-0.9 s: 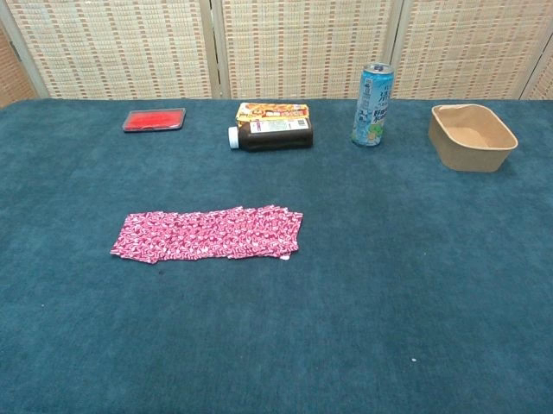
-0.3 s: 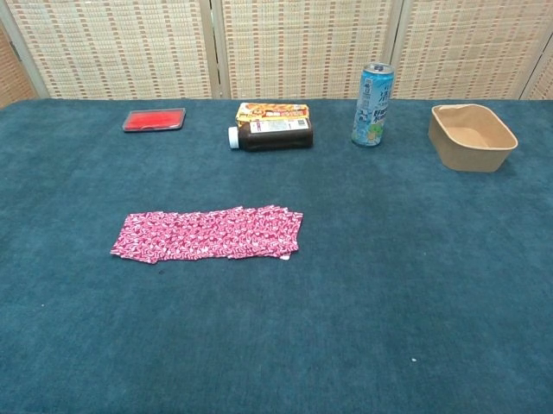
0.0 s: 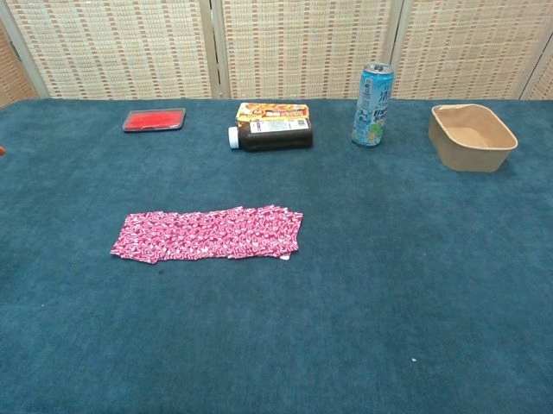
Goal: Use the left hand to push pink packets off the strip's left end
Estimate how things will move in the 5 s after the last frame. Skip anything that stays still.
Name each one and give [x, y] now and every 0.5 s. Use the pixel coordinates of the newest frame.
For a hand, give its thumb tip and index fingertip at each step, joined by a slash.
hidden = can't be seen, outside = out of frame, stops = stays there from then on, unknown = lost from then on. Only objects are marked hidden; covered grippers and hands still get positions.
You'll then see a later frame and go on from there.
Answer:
pink patterned packet: [138, 233] [138, 233] [138, 233] [138, 233] [138, 232] [128, 227] [88, 218] [39, 212] [29, 211] stops
pink patterned packet: [143, 234] [143, 234] [143, 234] [143, 234] [144, 233] [145, 231] [145, 231] [145, 231] [146, 230] [149, 224] [148, 223]
left robot hand: [0, 181]/[5, 151] [16, 212]/[89, 183] [45, 242]/[117, 216] [61, 250]/[133, 222] [74, 259]/[147, 231] [66, 261]/[138, 232] [34, 253]/[101, 223] [6, 236]/[57, 209] [34, 245]/[108, 213] [60, 278]/[137, 248] [61, 273]/[137, 243]

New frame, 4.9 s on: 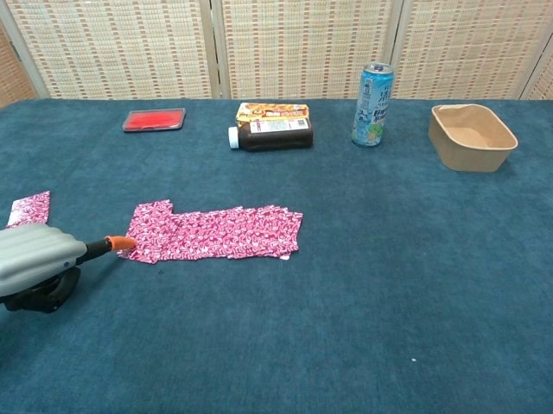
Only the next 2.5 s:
pink patterned packet: [149, 223] [146, 224] [142, 219] [132, 210] [112, 194] [100, 185]
left robot hand: [60, 274]/[137, 244] [62, 269]/[137, 240] [71, 260]/[142, 231] [72, 245]/[139, 218] [59, 224]/[119, 200] [50, 211]/[106, 191]

